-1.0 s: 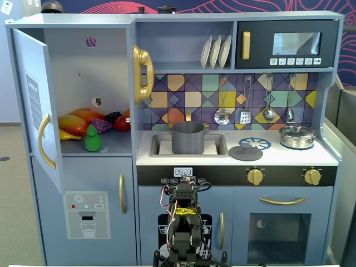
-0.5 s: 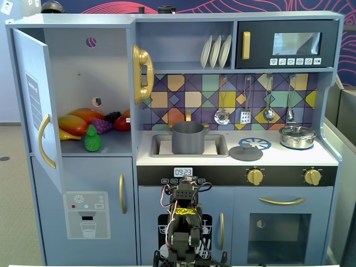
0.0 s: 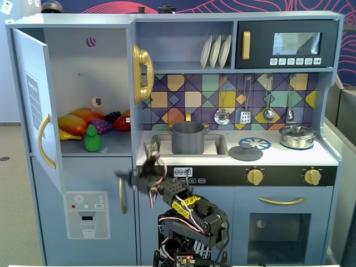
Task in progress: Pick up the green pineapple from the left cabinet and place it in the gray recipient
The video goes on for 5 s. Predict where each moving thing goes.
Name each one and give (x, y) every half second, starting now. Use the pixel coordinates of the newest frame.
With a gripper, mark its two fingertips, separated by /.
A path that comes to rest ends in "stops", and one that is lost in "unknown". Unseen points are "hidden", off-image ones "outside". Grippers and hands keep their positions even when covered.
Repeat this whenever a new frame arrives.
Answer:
green toy pineapple: (92, 139) (92, 139) (92, 139) (90, 139) (88, 124) (159, 97) hidden hidden (191, 132) stops
black robot gripper: (115, 174)/(118, 172) (97, 154)/(104, 149) (84, 152)/(102, 143) (75, 147)/(96, 136) (77, 129)/(95, 121) (150, 102)/(168, 99) (180, 111)/(197, 110) (179, 111)/(200, 111) (179, 142)/(191, 142) (183, 179)/(187, 179) (184, 181)/(186, 181)

